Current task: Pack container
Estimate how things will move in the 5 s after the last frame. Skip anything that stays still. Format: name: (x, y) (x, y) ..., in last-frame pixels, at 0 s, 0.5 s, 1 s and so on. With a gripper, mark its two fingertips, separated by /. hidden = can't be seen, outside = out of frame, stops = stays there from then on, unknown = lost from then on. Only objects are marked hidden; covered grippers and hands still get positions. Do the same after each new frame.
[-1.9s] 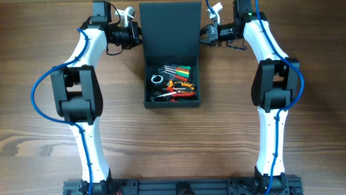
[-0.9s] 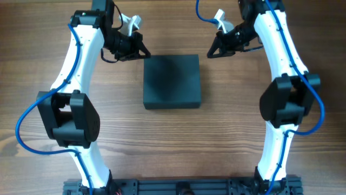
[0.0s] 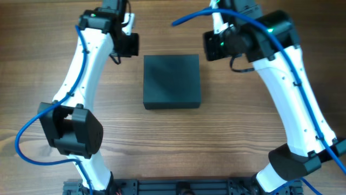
robot's left gripper: (132, 51)/(132, 51) (142, 50)/(142, 50) (147, 57)/(147, 57) (151, 61)/(151, 61) (151, 61)/(151, 61) (147, 59)/(155, 61) (87, 33)/(116, 33) (60, 42)/(97, 40) (71, 87)/(105, 85) stops
robot's right gripper: (210, 48)/(211, 48) (197, 70)/(197, 70) (194, 83)/(194, 83) (195, 89)/(195, 89) (195, 89)/(195, 89) (193, 83)/(196, 83) (222, 25)/(252, 24) (260, 51)/(299, 52) (252, 99)/(283, 101) (246, 98)/(277, 98) (246, 95)/(278, 93)

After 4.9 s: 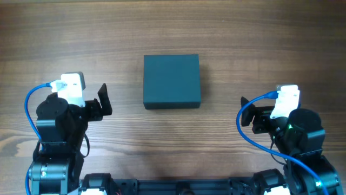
robot's left gripper: (70, 87)/(104, 85) (70, 87)/(104, 85) (70, 87)/(104, 86) (70, 87)/(104, 86) (70, 87)/(104, 86) (70, 87)/(104, 86) (76, 117)/(110, 117) (86, 100)/(117, 102) (91, 104)/(119, 103) (92, 103)/(120, 104) (95, 102)/(124, 105)
robot's right gripper: (243, 99)/(274, 96) (259, 109)/(293, 106) (247, 102)/(277, 101) stops

